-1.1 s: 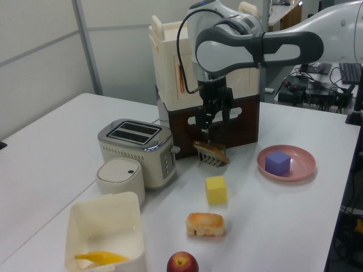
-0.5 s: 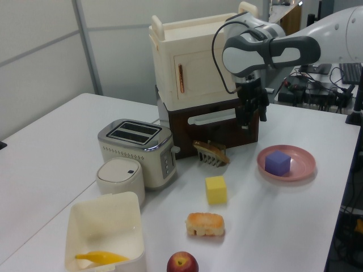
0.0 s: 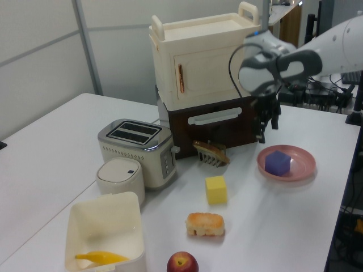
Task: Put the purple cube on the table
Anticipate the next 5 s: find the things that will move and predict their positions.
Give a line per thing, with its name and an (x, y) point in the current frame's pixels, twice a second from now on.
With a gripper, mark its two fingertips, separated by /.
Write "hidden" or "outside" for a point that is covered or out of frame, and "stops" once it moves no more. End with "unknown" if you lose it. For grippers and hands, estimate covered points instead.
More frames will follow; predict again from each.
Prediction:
purple cube: (278, 163) (278, 163) (282, 163) (286, 162) (288, 161) (283, 162) (279, 163) (279, 163) (279, 163) (279, 162) (263, 163)
gripper: (275, 131)/(263, 144) (276, 151)/(266, 166) (282, 151)/(272, 166) (286, 150)/(276, 165) (289, 150)/(280, 164) (278, 148)/(271, 159) (244, 161)/(236, 173) (258, 149)/(253, 164) (280, 141)/(281, 155) (279, 155)/(279, 164) (270, 146)/(270, 154)

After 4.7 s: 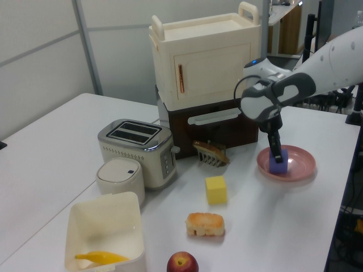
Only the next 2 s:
purple cube: (278, 162) (251, 164) (236, 198) stops
gripper: (279, 154)/(280, 162) (252, 157)/(251, 165) (235, 174)/(230, 191) (216, 165)/(203, 183) (225, 124)/(209, 139)

